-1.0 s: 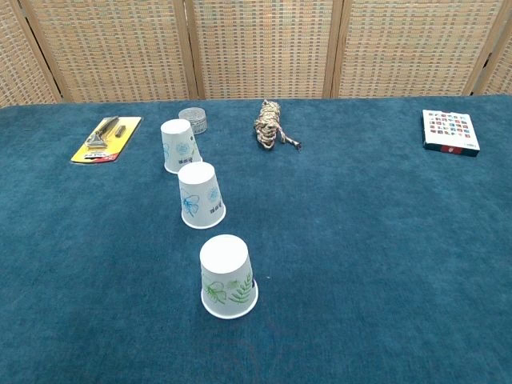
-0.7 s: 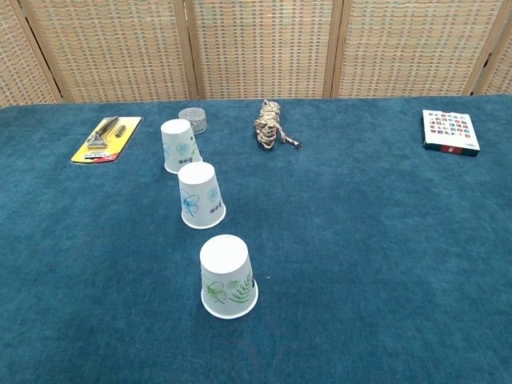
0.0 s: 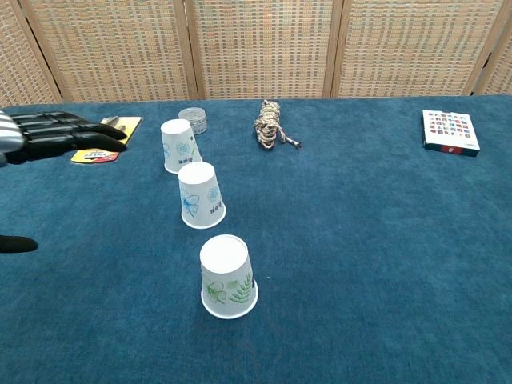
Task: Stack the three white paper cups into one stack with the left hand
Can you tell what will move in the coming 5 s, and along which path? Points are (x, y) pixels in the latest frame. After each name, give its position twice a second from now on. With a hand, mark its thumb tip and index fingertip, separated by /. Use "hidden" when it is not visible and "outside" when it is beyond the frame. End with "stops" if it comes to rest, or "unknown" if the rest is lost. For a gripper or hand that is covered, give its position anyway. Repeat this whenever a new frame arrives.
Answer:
white paper cup with green leaf print: (228, 277) (228, 277) (231, 277) (232, 231) (199, 136) (179, 144) (192, 164) (196, 189) (196, 191) (195, 180) (172, 117)
white paper cup with blue flower print: (202, 195) (202, 195) (202, 195) (202, 195) (202, 195) (202, 195) (201, 196) (198, 199) (197, 197) (197, 185) (174, 123)
left robot hand: (37, 245)/(126, 148) (161, 267)/(255, 201) (205, 278)/(264, 247) (207, 234)/(251, 204) (177, 142)/(212, 104) (160, 149)/(190, 114) (173, 170)/(204, 135) (179, 196)/(215, 159) (184, 209)/(229, 163) (189, 198)/(215, 167) (169, 136)/(186, 108)

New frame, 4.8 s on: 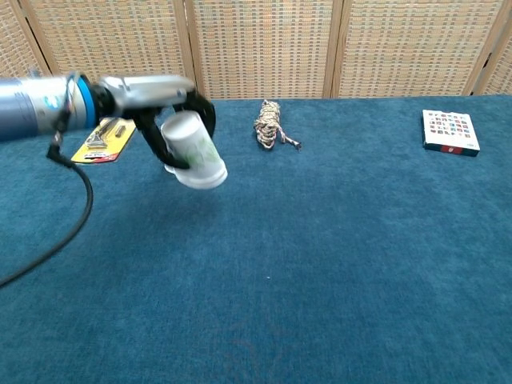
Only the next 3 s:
white paper cup with green leaf print: (194, 148) (138, 71) (151, 85) (161, 98) (169, 115) (179, 137) (179, 137)
white paper cup with blue flower print: (196, 154) (142, 78) (154, 91) (164, 103) (171, 120) (180, 142) (180, 142)
left robot hand: (189, 166)/(210, 139) (138, 90)/(150, 61) (150, 102)/(162, 75) (161, 114)/(172, 87) (164, 109)/(179, 68) (131, 93)/(152, 24) (78, 88)/(97, 10)

